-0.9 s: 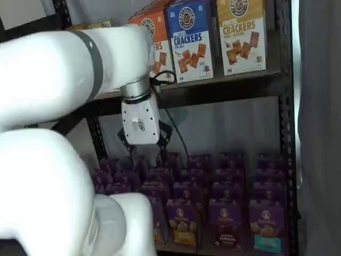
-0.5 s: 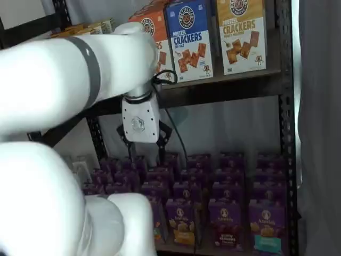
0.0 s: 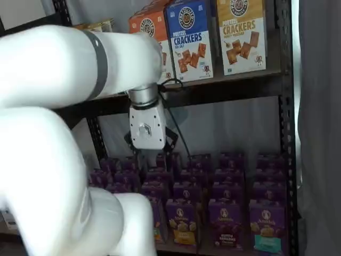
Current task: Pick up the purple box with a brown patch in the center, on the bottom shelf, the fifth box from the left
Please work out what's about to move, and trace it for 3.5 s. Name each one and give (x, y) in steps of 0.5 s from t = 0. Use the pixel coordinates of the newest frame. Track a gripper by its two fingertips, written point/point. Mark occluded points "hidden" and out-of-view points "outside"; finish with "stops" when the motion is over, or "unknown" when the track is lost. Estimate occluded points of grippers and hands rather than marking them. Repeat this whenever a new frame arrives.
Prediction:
gripper: (142, 164)/(168, 166) (158, 173)/(183, 173) (171, 184)/(195, 184) (184, 189)/(208, 189) (186, 199)/(209, 199) (188, 205)/(210, 206) (192, 205)/(214, 206) (197, 200)/(217, 201)

